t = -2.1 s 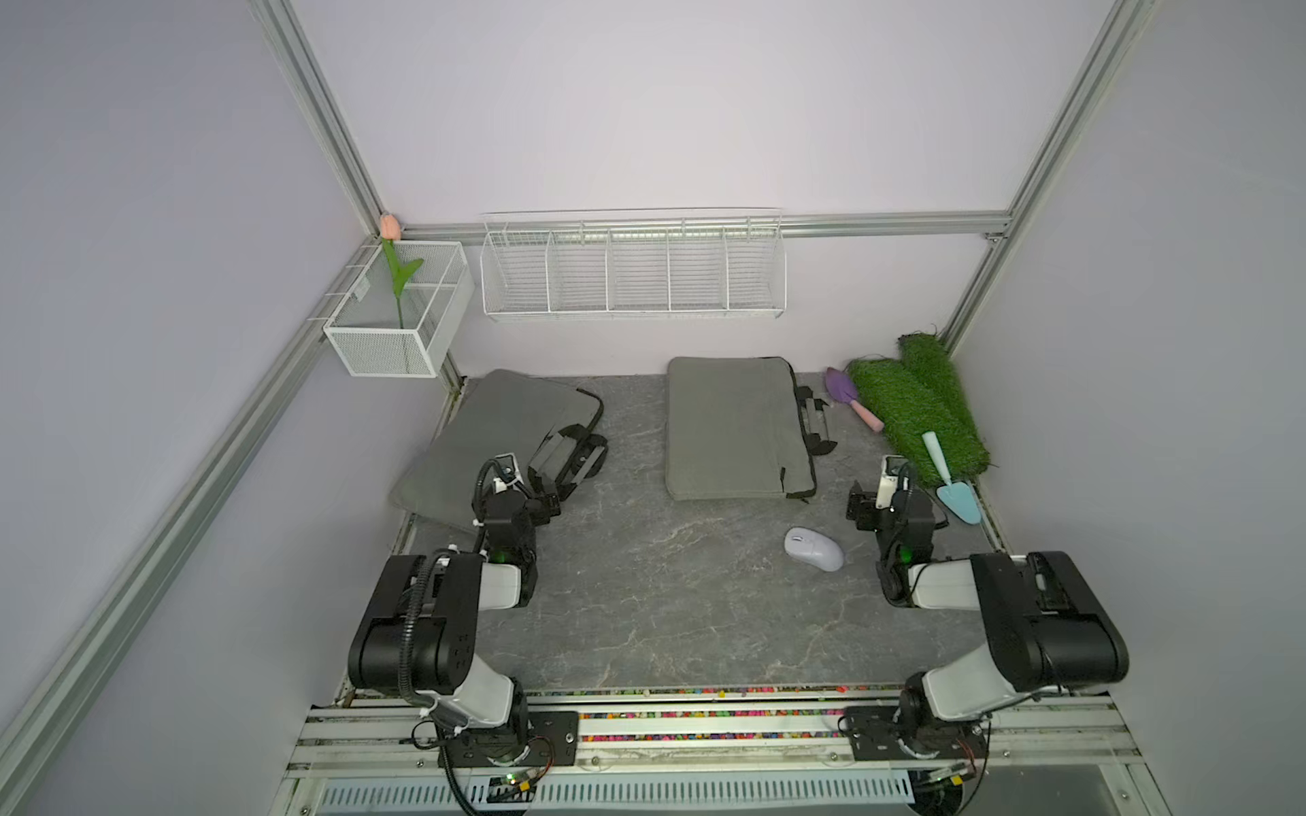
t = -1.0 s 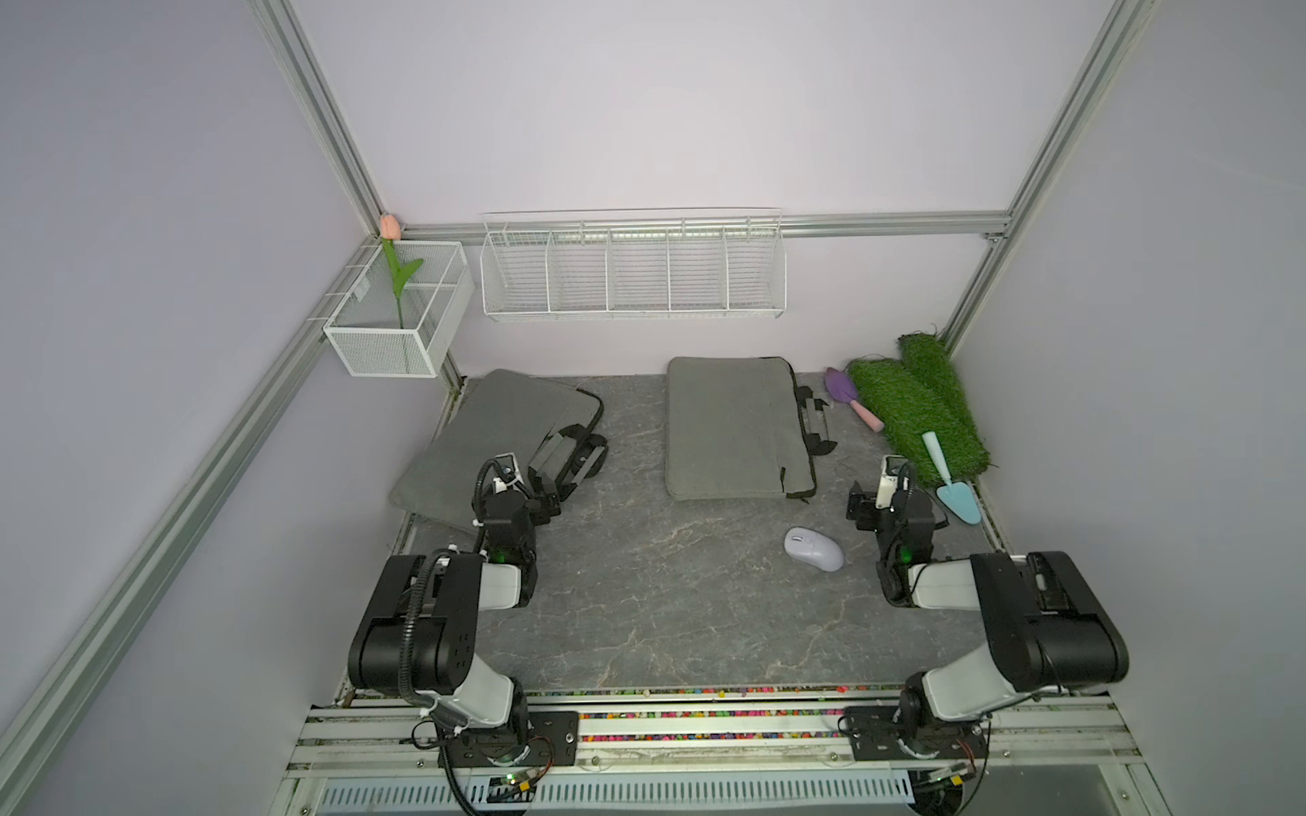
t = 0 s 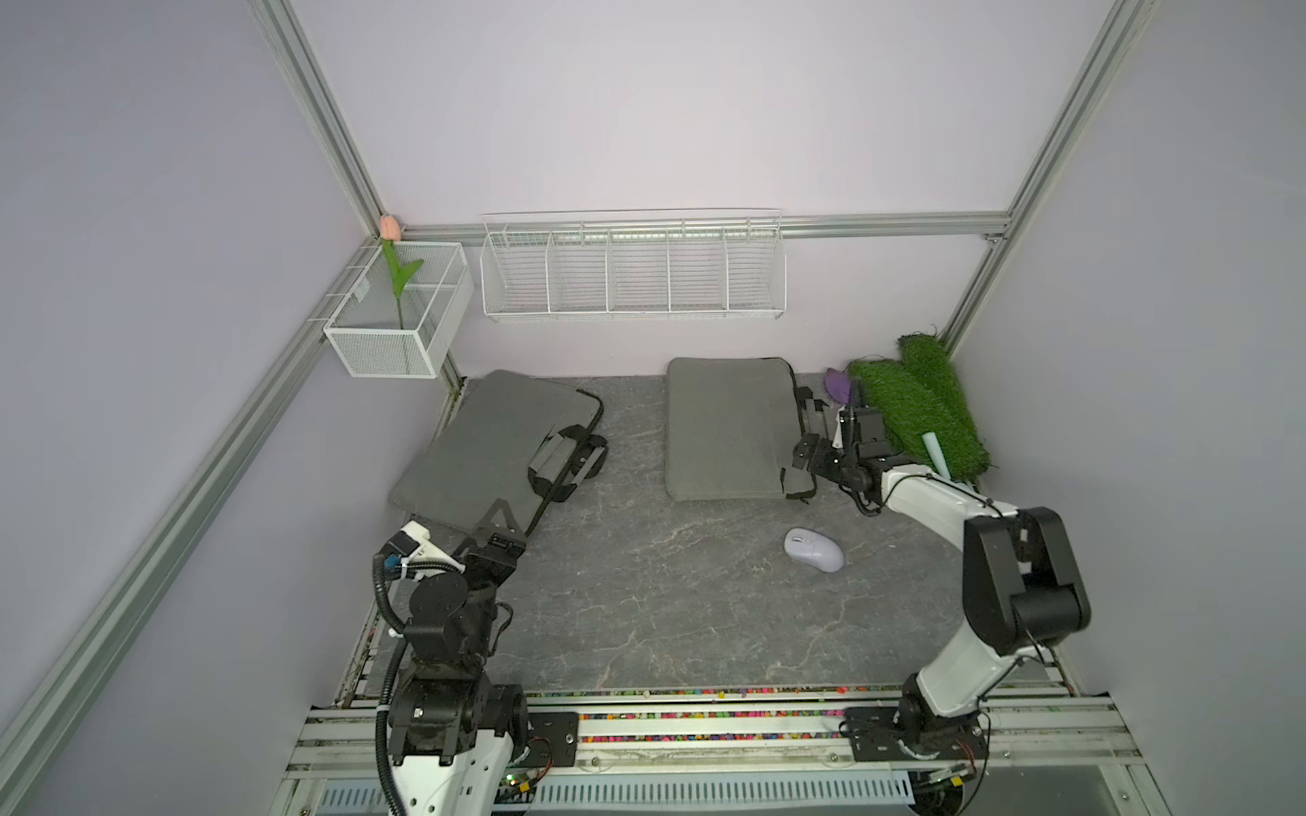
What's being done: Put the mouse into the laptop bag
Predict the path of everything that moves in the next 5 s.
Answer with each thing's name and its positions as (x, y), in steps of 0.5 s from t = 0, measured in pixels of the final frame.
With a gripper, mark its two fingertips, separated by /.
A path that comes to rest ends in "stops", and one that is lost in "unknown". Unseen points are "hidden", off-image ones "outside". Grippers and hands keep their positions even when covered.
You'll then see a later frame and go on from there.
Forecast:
grey laptop bag: (737, 428) (718, 431) (699, 434) (683, 437) (676, 442) (669, 449) (662, 455) stops
robot's left gripper: (472, 536)/(501, 501) (538, 544)/(560, 513) (579, 537)/(600, 510) (614, 556)/(631, 528) (631, 557)/(647, 527) (647, 547)/(660, 517) (659, 553)/(669, 525) (661, 543)/(667, 517) (658, 536)/(661, 523) (659, 534)/(660, 530) (673, 504)/(675, 500)
robot's right gripper: (796, 449)/(838, 465) (775, 460)/(814, 476) (759, 478)/(772, 483) (724, 494)/(727, 496) (706, 494)/(708, 496) (688, 508)/(690, 509) (685, 510)/(687, 511) (685, 517)/(687, 518) (690, 518)/(692, 519) (690, 517)/(707, 525) (712, 524)/(738, 523)

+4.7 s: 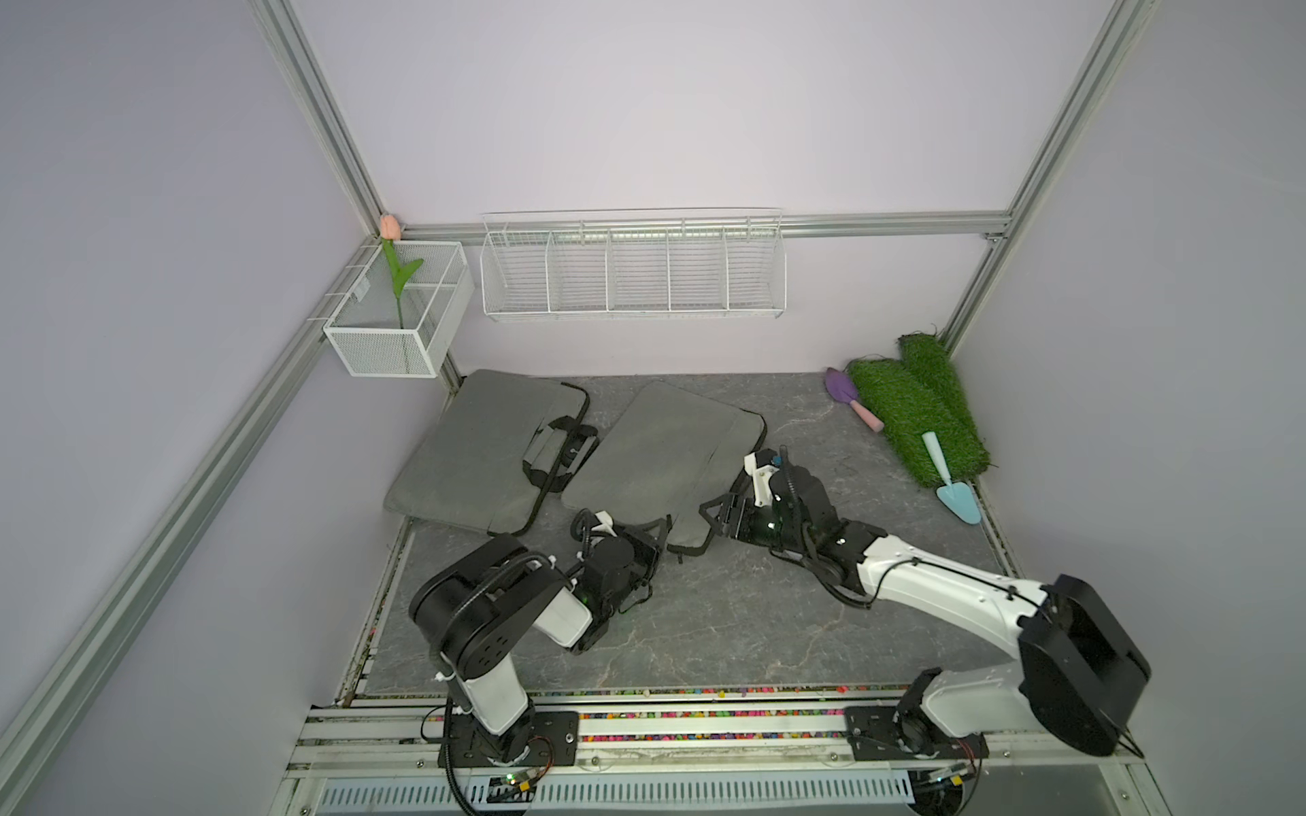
grey laptop bag: (663, 465) (669, 459) (670, 460) (671, 461) (668, 462) (666, 463) (673, 464) (665, 465) (653, 466) (641, 468) (635, 469)
robot's left gripper: (664, 528)/(665, 524) (674, 506)/(676, 503) (673, 513)/(676, 510) (674, 512)/(677, 508) (670, 512)/(672, 508) (669, 511)/(671, 507) (677, 510)/(680, 506) (669, 512)/(671, 509) (659, 513)/(662, 510) (647, 512)/(650, 508) (641, 514)/(644, 511)
robot's right gripper: (700, 509)/(724, 515) (707, 553)/(730, 549) (684, 559)/(702, 555) (672, 550)/(686, 546) (665, 547)/(681, 542) (676, 541)/(678, 541) (684, 547)/(686, 547) (689, 551)/(691, 551) (687, 553)/(689, 554) (702, 547)/(714, 548) (700, 553)/(726, 543)

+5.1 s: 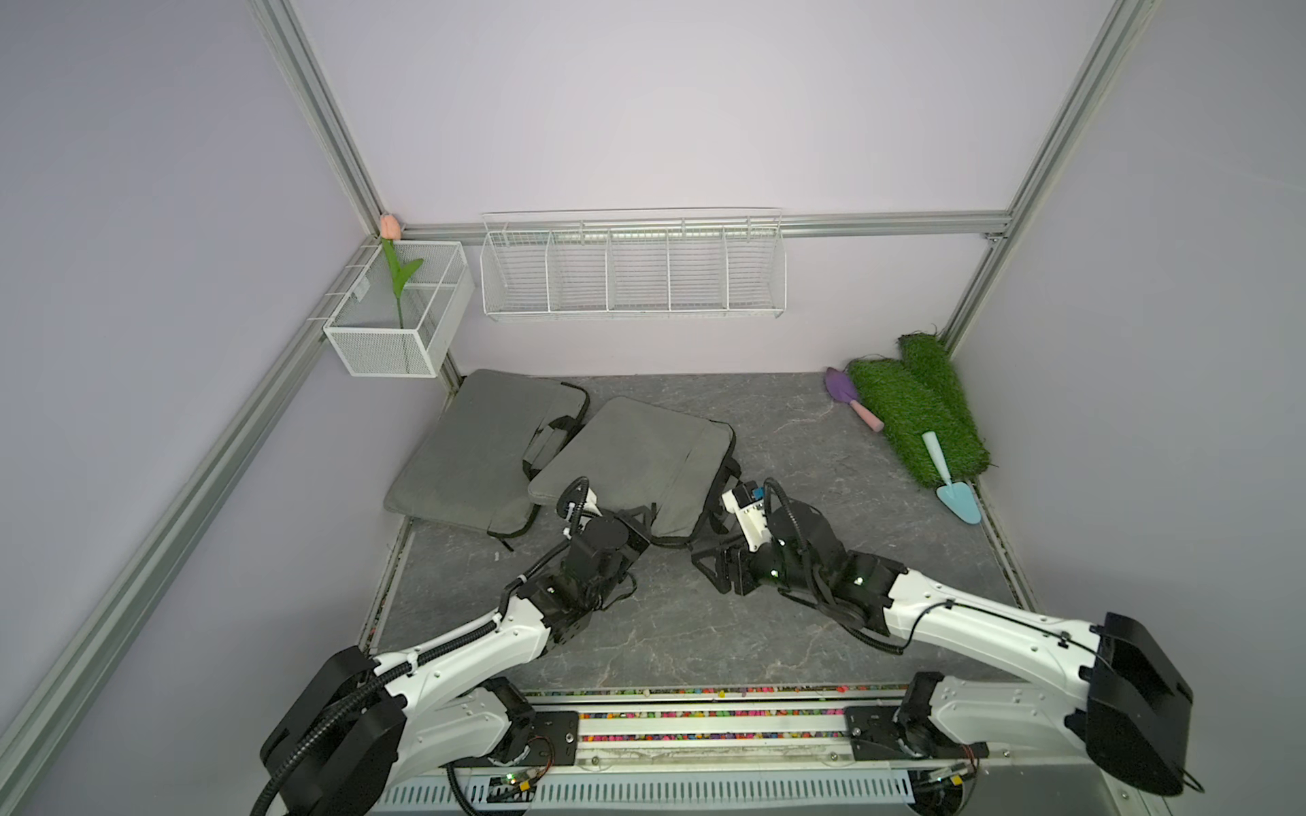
robot's right gripper: (693, 558)/(720, 545) (673, 558)/(697, 544) (673, 546)/(684, 541) (677, 547)/(686, 543) (681, 549)/(688, 546) (686, 548)/(693, 546) (693, 546)/(696, 545) (686, 559)/(705, 549) (667, 561)/(688, 548) stops

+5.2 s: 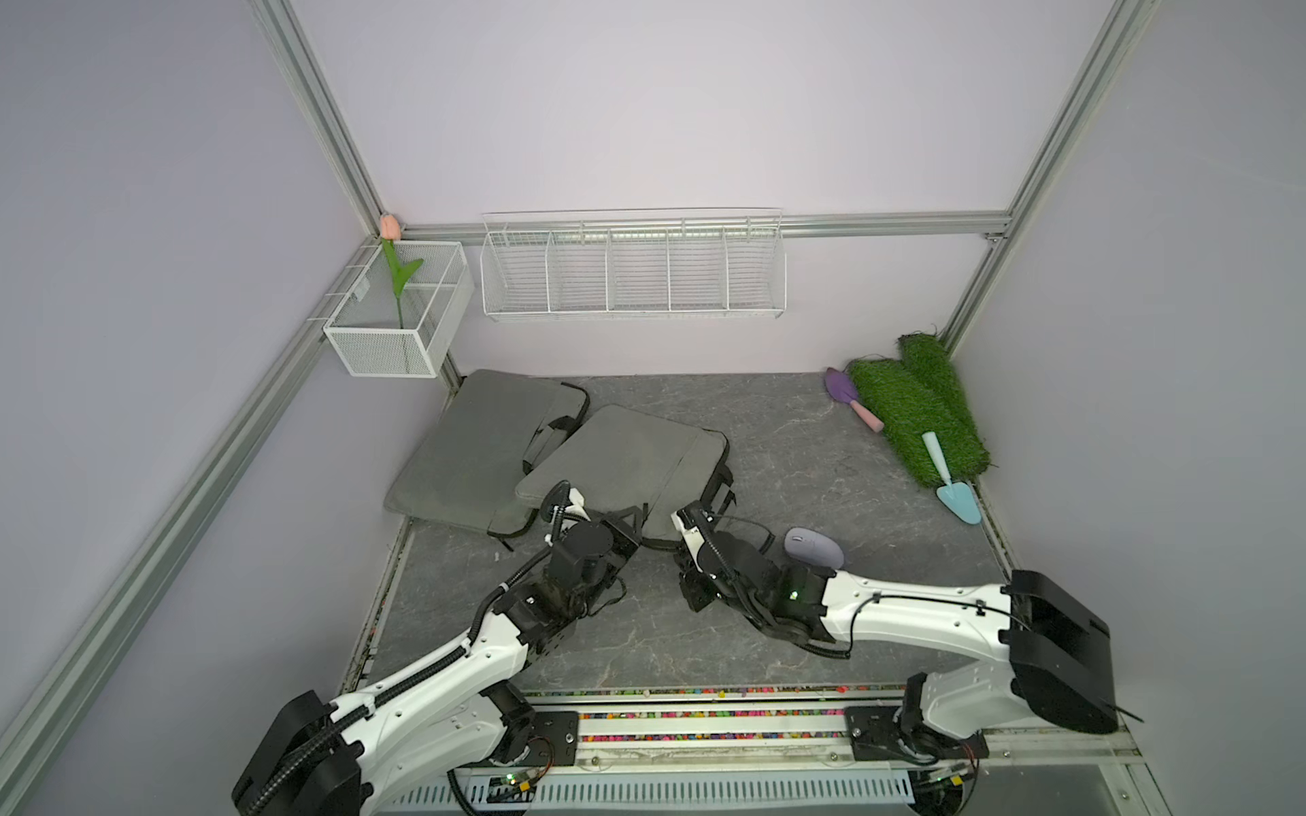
robot's left gripper: (633, 514)/(636, 510) (632, 515)/(634, 511) (631, 514)/(634, 511) (632, 515)/(635, 512) (631, 516)/(633, 513) (630, 517)/(633, 513) (642, 529)/(661, 503) (652, 539)/(668, 509) (656, 528)/(657, 527) (644, 532)/(645, 530) (637, 528)/(638, 526)
robot's right gripper: (675, 558)/(680, 554) (673, 558)/(680, 553) (676, 557)/(679, 555) (681, 560)/(683, 558) (683, 557)/(685, 555) (687, 553)/(689, 551) (691, 552)/(693, 550) (680, 546)/(682, 545) (683, 548)/(685, 546) (688, 540)/(689, 537) (705, 518)/(707, 516)

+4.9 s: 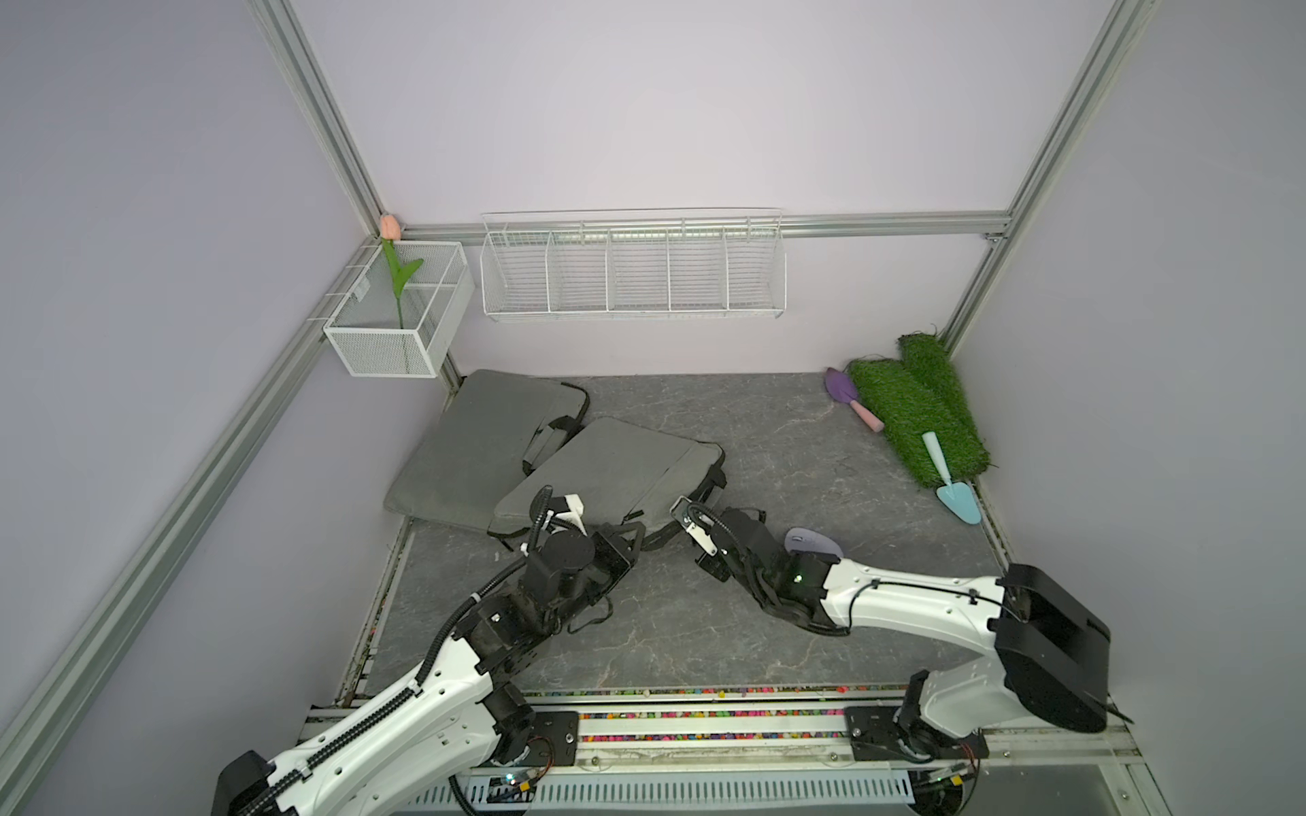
grey laptop bag: (612, 483) (612, 486) (616, 486) (643, 482) (669, 478) (686, 475) (667, 472) (659, 473) stops
robot's left gripper: (638, 529)/(639, 527) (636, 532)/(637, 530) (632, 533)/(633, 531) (622, 522)/(624, 520) (613, 509)/(615, 507) (599, 505)/(611, 470) (669, 539)/(686, 504) (681, 540)/(696, 503) (692, 513)/(695, 505) (680, 504)/(680, 502) (679, 502)/(680, 501)
robot's right gripper: (703, 520)/(705, 518) (715, 512)/(716, 511) (734, 497)/(736, 496) (753, 486)/(755, 486) (770, 488)/(772, 487) (779, 504)/(782, 504) (749, 513)/(751, 513) (742, 513)/(744, 513) stops

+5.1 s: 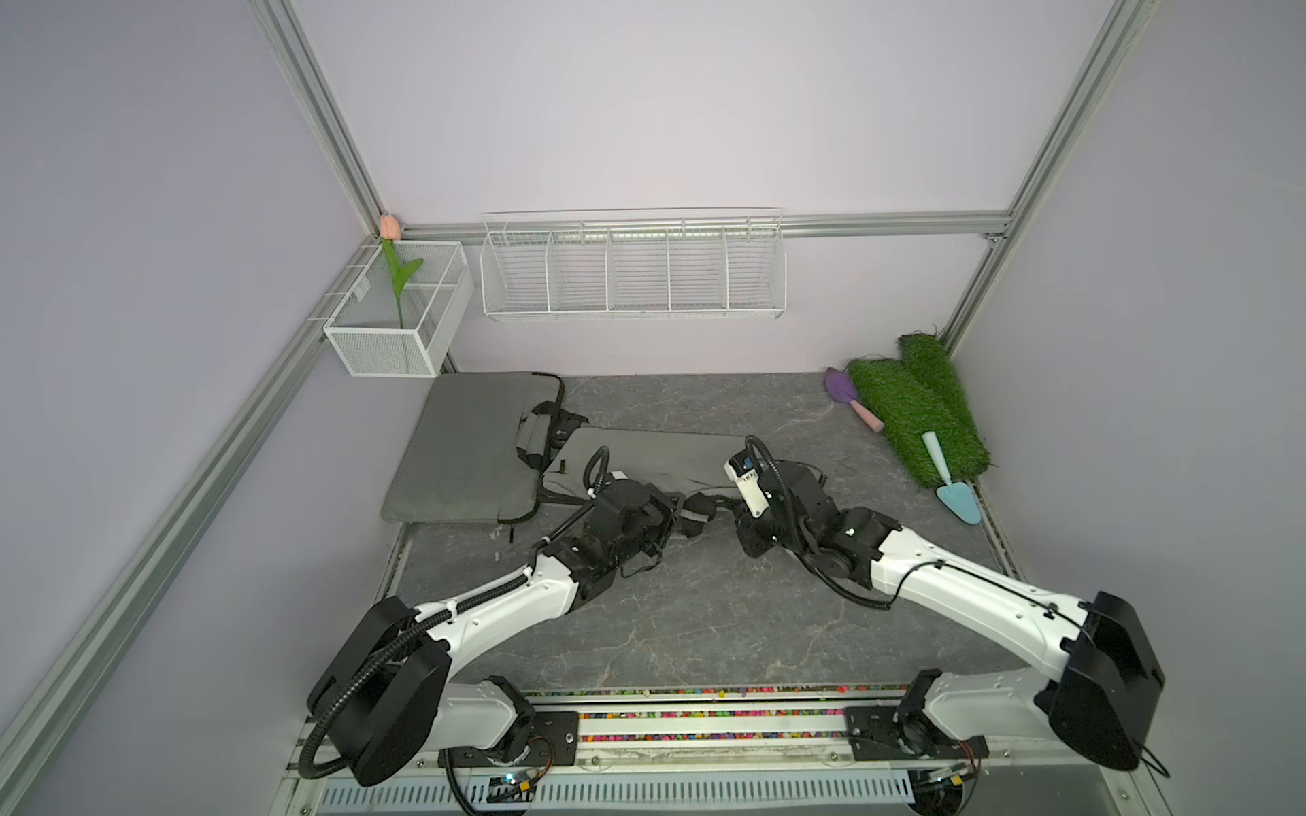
robot's left gripper: (678, 499)/(679, 498) (684, 492)/(685, 491) (676, 500)/(677, 499) (671, 501)/(671, 500) (662, 495)/(662, 494) (657, 491)/(657, 490) (654, 461)/(655, 460) (657, 441)/(658, 440) (648, 435)/(649, 434) (644, 434)/(645, 432) (672, 431)/(673, 429)
robot's right gripper: (737, 512)/(739, 510) (744, 514)/(745, 511) (740, 518)/(740, 515) (725, 510)/(724, 508) (741, 511)/(740, 509) (763, 497)/(762, 495) (763, 481)/(764, 478) (765, 475)/(765, 472) (759, 465)/(760, 463) (741, 458)/(742, 456) (774, 457)/(796, 434)

